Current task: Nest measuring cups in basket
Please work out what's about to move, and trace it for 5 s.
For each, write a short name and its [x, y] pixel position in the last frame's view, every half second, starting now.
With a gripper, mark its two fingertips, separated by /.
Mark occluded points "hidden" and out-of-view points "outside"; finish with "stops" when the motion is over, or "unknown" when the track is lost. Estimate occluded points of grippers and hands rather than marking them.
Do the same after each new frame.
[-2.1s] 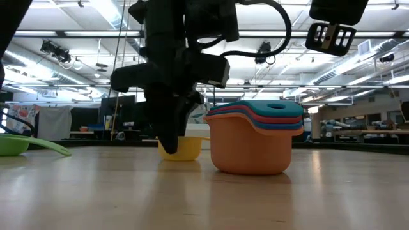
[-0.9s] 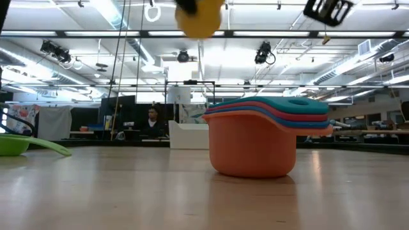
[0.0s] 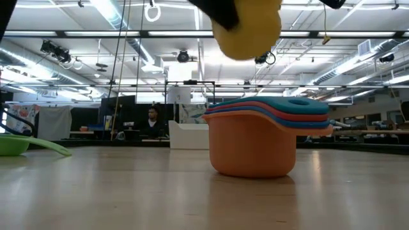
yellow measuring cup: [248, 22] [268, 72] [258, 94] [251, 112] stops
green measuring cup: [19, 145] [19, 145] [19, 145] [19, 145] [19, 145] [19, 145] [19, 145] [19, 145] [18, 145] [17, 146] [29, 133]
orange measuring cup: [256, 142] [251, 138] [247, 140] [243, 142] stops
blue measuring cup: [258, 132] [252, 127] [249, 130] [245, 132] stops
red measuring cup: [259, 123] [253, 119] [250, 123] [247, 125] stops
teal measuring cup: [262, 114] [254, 111] [251, 115] [249, 118] stops
robot's left gripper: [239, 28]/[237, 27] [236, 95]/[235, 94] [234, 111]/[227, 109] [233, 85]/[221, 78] [178, 48]/[174, 39] [96, 59]/[101, 57] [31, 93]/[33, 99] [3, 108]/[1, 116] outside outside outside

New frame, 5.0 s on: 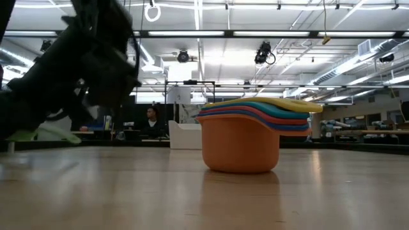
yellow measuring cup: [251, 112] [251, 112] [251, 112] [251, 112] [250, 112] [246, 112] [241, 112] [236, 112] stops
green measuring cup: [29, 132] [130, 29] [190, 8] [232, 29] [248, 49] [251, 77] [246, 104] [240, 105] [236, 105] stops
orange measuring cup: [243, 142] [243, 142] [243, 142] [243, 142] [243, 142] [240, 142] [235, 142] [231, 142] stops
blue measuring cup: [245, 132] [245, 132] [245, 132] [245, 132] [245, 132] [242, 132] [237, 132] [233, 132] stops
red measuring cup: [247, 125] [247, 125] [247, 125] [247, 125] [246, 125] [243, 125] [238, 125] [234, 125] stops
teal measuring cup: [249, 118] [249, 118] [249, 118] [249, 118] [248, 118] [245, 118] [240, 118] [235, 118] stops
robot's left gripper: outside [116, 48]/[115, 48] outside [226, 45]/[225, 44] [227, 67]/[225, 66] [217, 104]/[215, 103] [208, 105]/[199, 102] [186, 68]/[183, 60] [152, 65]/[154, 58] [118, 59]/[116, 54] [119, 60]/[117, 55]

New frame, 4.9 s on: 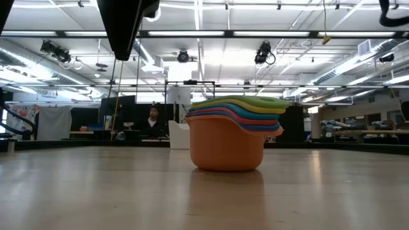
robot's left gripper: [120, 60]/[118, 55] [120, 60]/[118, 55] [120, 60]/[118, 55] [121, 60]/[118, 55] [121, 60]/[118, 55] [120, 60]/[118, 55] [124, 61]/[122, 57] [124, 61]/[121, 56] [118, 61]/[115, 57] [148, 15]/[149, 10] outside
robot's right gripper: outside outside outside outside outside outside outside outside outside [381, 116]/[380, 116] [272, 40]/[273, 41]

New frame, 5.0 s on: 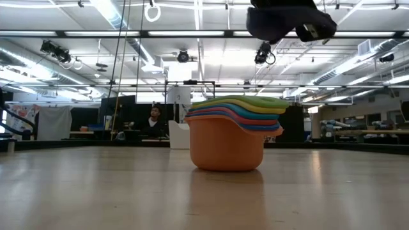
yellow measuring cup: [234, 112] [234, 112] [234, 112] [234, 112] [240, 111] [248, 110] [243, 111] stops
green measuring cup: [236, 105] [236, 105] [236, 105] [236, 105] [243, 104] [251, 103] [246, 104] stops
purple measuring cup: [281, 22] [232, 41] [237, 49] [235, 62] [241, 76] [249, 89] [245, 94] [246, 86] [246, 87] [248, 93] [250, 89]
orange measuring cup: [228, 142] [228, 142] [228, 142] [228, 142] [232, 142] [237, 141] [232, 141] stops
blue measuring cup: [230, 132] [230, 132] [230, 132] [230, 132] [235, 132] [241, 131] [236, 131] stops
red measuring cup: [231, 125] [231, 125] [231, 125] [231, 125] [237, 125] [243, 124] [238, 124] stops
teal measuring cup: [233, 118] [233, 118] [233, 118] [233, 118] [238, 118] [246, 117] [241, 117] stops
robot's right gripper: [272, 40]/[273, 41] [225, 55]/[226, 56] [236, 64]/[238, 65] [235, 78]/[237, 79] [234, 78]/[236, 79] [242, 102]/[246, 104] [234, 104]/[237, 107] [238, 94]/[242, 98] [237, 98]/[239, 100] [233, 90]/[242, 105] [235, 69]/[248, 92]

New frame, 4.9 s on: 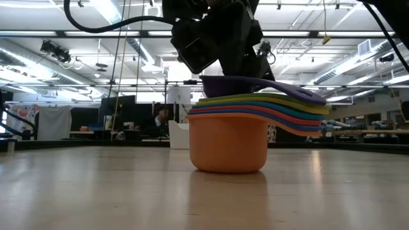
purple measuring cup: [249, 88] [251, 93] [252, 98] stops
robot's right gripper: [235, 69]/[249, 92] [232, 72]/[245, 94] [250, 83]/[260, 96] outside/[241, 5] outside outside outside outside outside outside [397, 27]/[378, 46]

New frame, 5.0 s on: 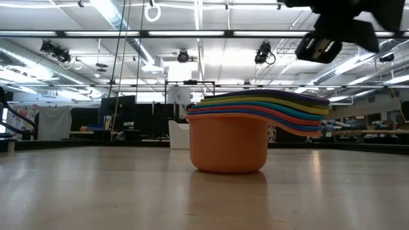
robot's right gripper: [397, 27]/[378, 46] [386, 18]/[364, 45] [332, 17]/[324, 52] [317, 63]/[316, 92] [296, 56]/[295, 84] [303, 73]/[303, 74] [296, 93]/[297, 118] [310, 52]/[303, 97] [290, 64]/[288, 105] [305, 74]/[302, 113] [306, 83]/[306, 121]

